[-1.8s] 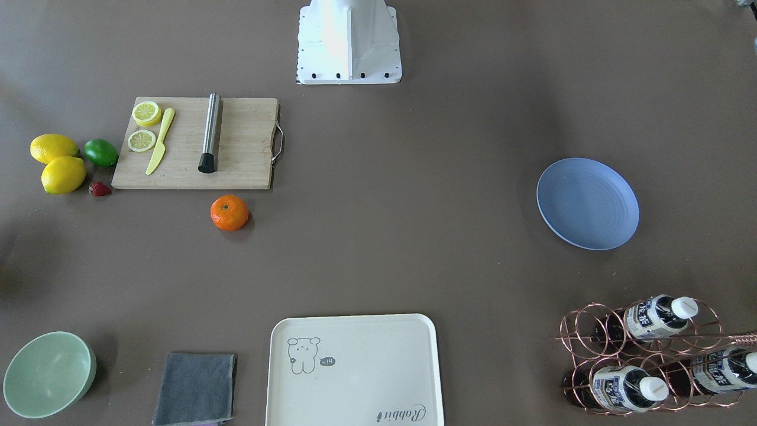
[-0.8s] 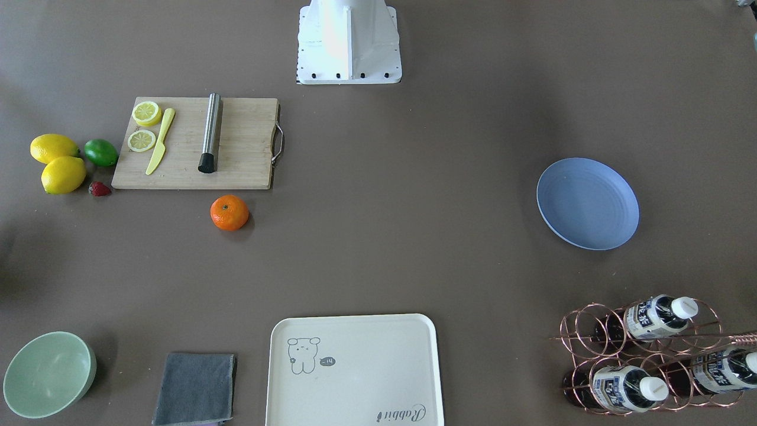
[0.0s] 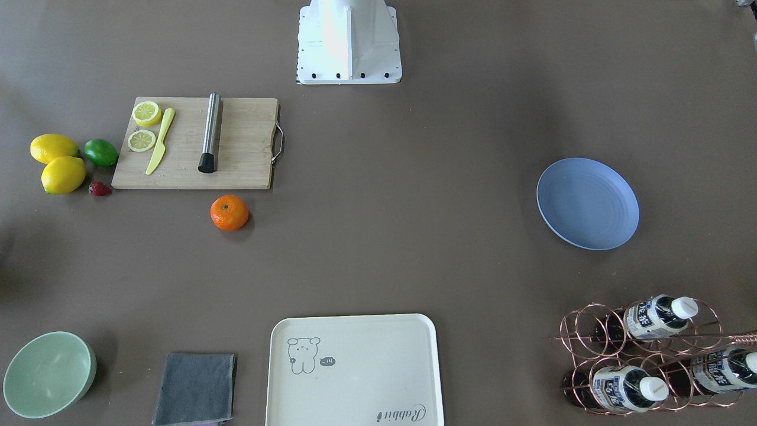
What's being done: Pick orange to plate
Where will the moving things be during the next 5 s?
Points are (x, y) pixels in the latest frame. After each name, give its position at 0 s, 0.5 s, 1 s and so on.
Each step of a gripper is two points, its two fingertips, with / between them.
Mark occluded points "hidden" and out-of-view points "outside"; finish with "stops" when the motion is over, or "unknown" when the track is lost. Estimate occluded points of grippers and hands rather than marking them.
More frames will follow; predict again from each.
robot's left gripper: outside outside outside outside outside outside outside/(756, 167) outside/(755, 170) (737, 197)/(699, 186) (671, 208)/(637, 199) (643, 209)/(610, 199)

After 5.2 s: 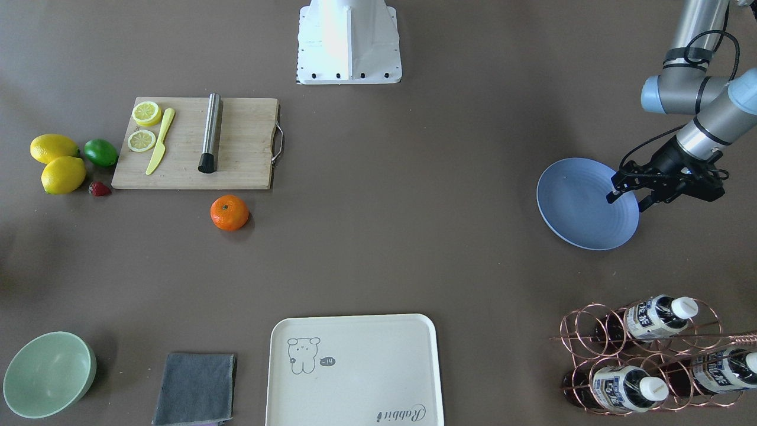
blue plate: (588, 204) (581, 199) (574, 194) (538, 192) (470, 192) (403, 192) (374, 191) (348, 189) (344, 195) stops
robot's left gripper: (638, 209)/(607, 200) (618, 209)/(614, 207) (617, 203)/(616, 202) (607, 202)/(606, 201) (541, 196)/(540, 195) (456, 191)/(455, 190) (401, 178)/(400, 178) (396, 183)/(395, 183) (408, 189)/(388, 189) (425, 191)/(389, 191) (427, 192)/(390, 192)
robot's right gripper: outside outside outside (24, 214)/outside (102, 215)/(54, 215) (188, 204)/(142, 203) (226, 197)/(182, 197) (235, 193)/(191, 193) (244, 190)/(200, 191) (246, 199)/(203, 198) (249, 209)/(207, 208)

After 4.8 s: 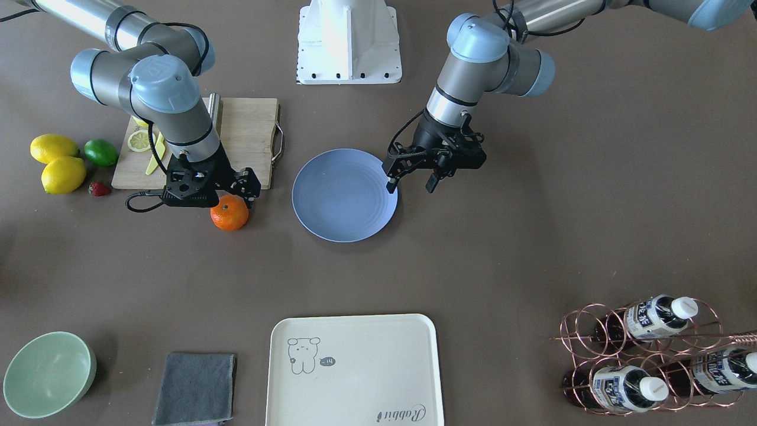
orange: (229, 213) (235, 209) (241, 206) (260, 200) (295, 191) (329, 183) (340, 189) (344, 191) stops
robot's left gripper: (426, 191)/(389, 192) (428, 193)/(391, 194) (440, 200)/(402, 199) (505, 222)/(462, 216) (597, 227)/(549, 221) (638, 217)/(593, 214) (648, 217)/(604, 216) (654, 218)/(610, 217) (673, 210)/(628, 207) (748, 191)/(699, 187) outside
robot's right gripper: (248, 206)/(205, 205) (249, 210)/(207, 209) (252, 207)/(219, 206) (282, 194)/(247, 194) (326, 178)/(293, 179) (346, 179)/(314, 180) (357, 186)/(325, 187) (370, 185)/(330, 187) (333, 168)/(287, 167) (185, 179)/(130, 180) outside

